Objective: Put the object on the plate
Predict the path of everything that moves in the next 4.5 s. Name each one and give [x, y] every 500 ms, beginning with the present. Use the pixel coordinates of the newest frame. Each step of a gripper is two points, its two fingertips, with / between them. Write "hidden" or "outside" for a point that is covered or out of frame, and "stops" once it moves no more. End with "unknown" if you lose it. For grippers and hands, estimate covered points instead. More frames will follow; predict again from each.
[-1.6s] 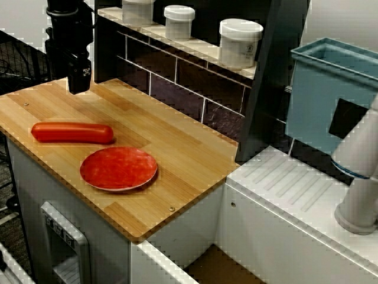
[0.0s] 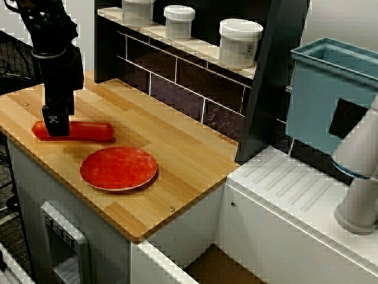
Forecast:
red sausage: [73, 131] [73, 131] [74, 131] [75, 133] [76, 134] [74, 135] [71, 114] [77, 105] [101, 142] [113, 166]
black robot gripper: [59, 135]/[66, 114] [61, 141]/[68, 120] [64, 141]/[71, 120] [71, 144]/[75, 122] [75, 144]/[77, 127] [76, 144]/[75, 130] [73, 122]/[71, 109] [79, 113]/[76, 100] [105, 152]/[102, 137] [117, 175]/[114, 160]

